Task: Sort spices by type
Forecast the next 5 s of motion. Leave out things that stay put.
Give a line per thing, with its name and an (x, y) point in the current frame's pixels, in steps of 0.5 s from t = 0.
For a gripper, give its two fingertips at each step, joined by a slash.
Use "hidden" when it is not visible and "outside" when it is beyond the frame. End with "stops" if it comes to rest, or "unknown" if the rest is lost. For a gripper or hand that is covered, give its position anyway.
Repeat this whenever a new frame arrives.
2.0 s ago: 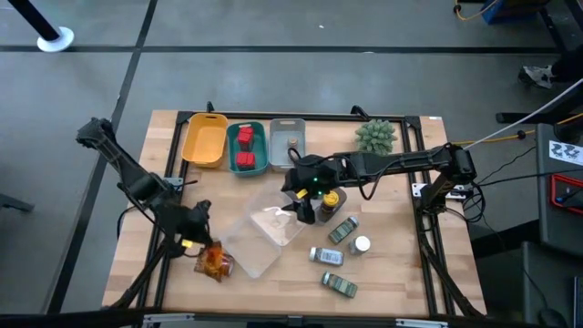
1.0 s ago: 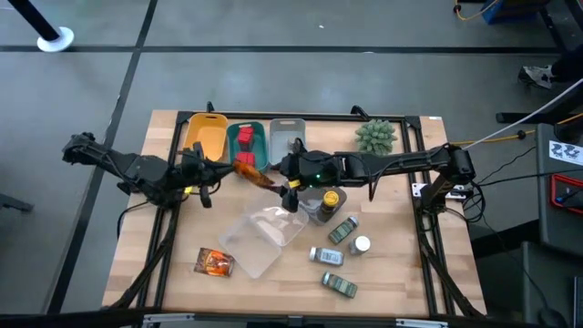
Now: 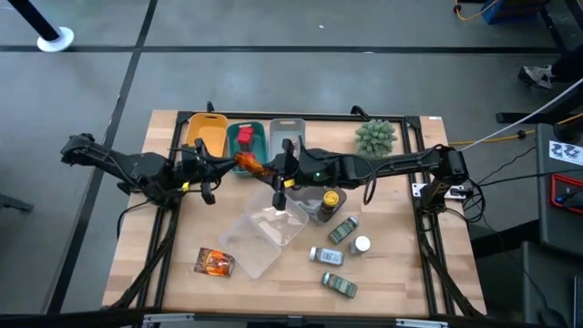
orange spice packet: (251, 164) (254, 170) (265, 160) (257, 148) (255, 154) (257, 171) (257, 181) (257, 180) (256, 179) (257, 168) (244, 137)
robot's left gripper: (237, 160)/(237, 160) (239, 170)/(240, 173) (236, 172)/(238, 182) (232, 161)/(235, 169) (247, 150)/(250, 159) (262, 161)/(263, 170) (263, 173)/(263, 180) (263, 179)/(263, 179) (262, 177)/(262, 177) (256, 167)/(256, 167) (240, 130)/(240, 130)
robot's right gripper: (252, 176)/(254, 170) (260, 173)/(261, 172) (274, 165)/(274, 164) (261, 144)/(261, 144) (261, 159)/(261, 159) (263, 178)/(263, 178) (263, 186)/(263, 185) (262, 185)/(262, 184) (261, 184)/(261, 179) (267, 177)/(269, 167) (274, 155)/(278, 144)

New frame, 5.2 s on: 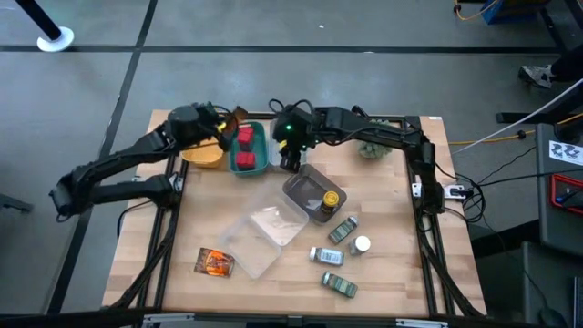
orange spice packet: (235, 120) (213, 103) (215, 110) (218, 117) (220, 120) (220, 124) stops
robot's left gripper: (231, 118)/(231, 118) (210, 106)/(210, 106) (213, 111)/(213, 111) (215, 119)/(215, 119) (219, 122)/(219, 122) (219, 122)/(224, 124) (215, 116)/(221, 118) (221, 114)/(226, 118) (236, 151)/(236, 159) (243, 167)/(242, 175) (216, 210)/(216, 216)
robot's right gripper: (280, 153)/(283, 142) (289, 152)/(292, 141) (289, 148)/(293, 137) (286, 149)/(289, 138) (283, 151)/(286, 139) (283, 154)/(285, 143) (283, 154)/(286, 143) (284, 155)/(287, 143) (286, 156)/(288, 144) (287, 156)/(289, 145) (295, 160)/(298, 149)

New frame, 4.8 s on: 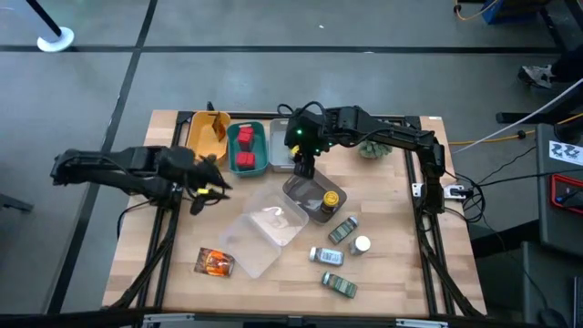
orange spice packet: (214, 262) (214, 262) (214, 262) (214, 262) (215, 264) (216, 265) (208, 242) (200, 220) hidden hidden hidden
robot's left gripper: (232, 190)/(230, 197) (201, 229)/(205, 234) (199, 248)/(204, 252) (198, 255)/(203, 259) (201, 259)/(206, 263) (200, 259)/(205, 262) (195, 243)/(195, 243) (192, 222)/(193, 222) (196, 233)/(199, 236) (199, 224)/(205, 232) (206, 218)/(208, 220)
robot's right gripper: (294, 159)/(297, 148) (295, 160)/(298, 149) (295, 160)/(298, 149) (295, 160)/(298, 149) (297, 162)/(299, 150) (315, 145)/(318, 132) (317, 145)/(320, 133) (317, 145)/(320, 133) (317, 145)/(320, 133) (317, 146)/(321, 133) (323, 147)/(326, 134)

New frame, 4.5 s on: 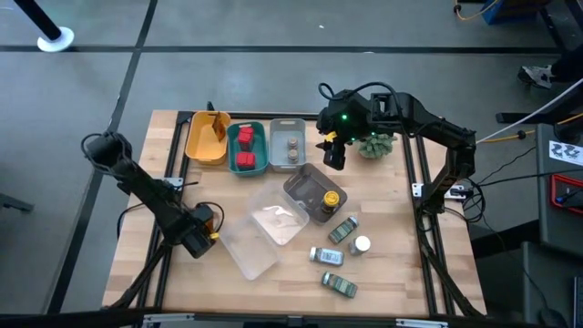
orange spice packet: hidden hidden hidden (217, 204) (231, 187) (247, 193) (251, 206) (259, 209) (263, 209) (267, 209) (278, 206)
robot's left gripper: (199, 224)/(205, 232) (206, 218)/(208, 220) (210, 217)/(211, 218) (218, 210)/(218, 210) (231, 193)/(231, 193) (245, 199)/(245, 199) (252, 212)/(252, 212) (256, 215)/(256, 215) (262, 211)/(262, 211) (263, 210)/(263, 216) (251, 216)/(251, 224)
robot's right gripper: (317, 146)/(321, 133) (323, 147)/(326, 134) (322, 172)/(323, 160) (304, 187)/(305, 175) (278, 193)/(277, 181) (264, 199)/(261, 186) (263, 203)/(258, 190) (264, 205)/(258, 192) (265, 208)/(260, 200) (261, 202)/(261, 201) (276, 196)/(276, 196)

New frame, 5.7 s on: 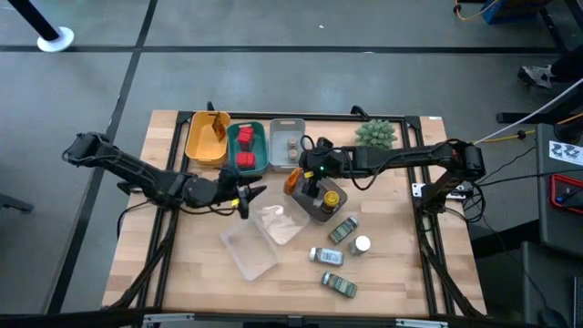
orange spice packet: (292, 181) (295, 181) (298, 182) (300, 183) (300, 184) (301, 185) (302, 185) (302, 185) (288, 158) (226, 136) (199, 128)
robot's left gripper: (262, 178)/(266, 186) (284, 172)/(289, 181) (302, 175)/(307, 184) (299, 175)/(304, 184) (303, 179)/(307, 188) (303, 178)/(307, 186) (307, 183)/(307, 184) (306, 183)/(306, 183) (287, 156)/(287, 157) (229, 127)/(229, 127) (196, 127)/(196, 127)
robot's right gripper: (300, 167)/(300, 167) (305, 167)/(305, 167) (309, 173)/(309, 172) (311, 179)/(311, 179) (313, 181)/(313, 181) (312, 185)/(312, 185) (311, 187)/(311, 186) (310, 190)/(311, 188) (314, 185)/(316, 177) (324, 166)/(328, 158) (324, 166)/(327, 157)

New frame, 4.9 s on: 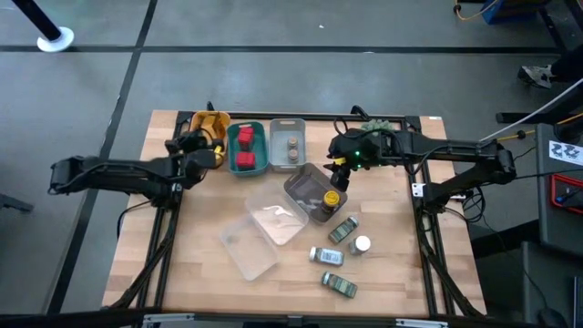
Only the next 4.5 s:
orange spice packet: (218, 126) (218, 126) (219, 127) (215, 132) (212, 137) (212, 138) (212, 139) stops
robot's left gripper: (199, 126)/(199, 126) (195, 127)/(195, 127) (196, 135)/(196, 135) (195, 140)/(195, 140) (188, 137)/(189, 137) (191, 138)/(191, 138) (190, 137)/(192, 137) (188, 130)/(196, 128) (218, 127)/(224, 130) (229, 137)/(234, 141)
robot's right gripper: (324, 166)/(328, 157) (324, 166)/(327, 157) (324, 166)/(327, 157) (323, 166)/(326, 157) (323, 166)/(326, 157) (323, 166)/(327, 157) (324, 166)/(327, 157) (324, 168)/(328, 159) (334, 187)/(336, 179) (345, 221)/(346, 212)

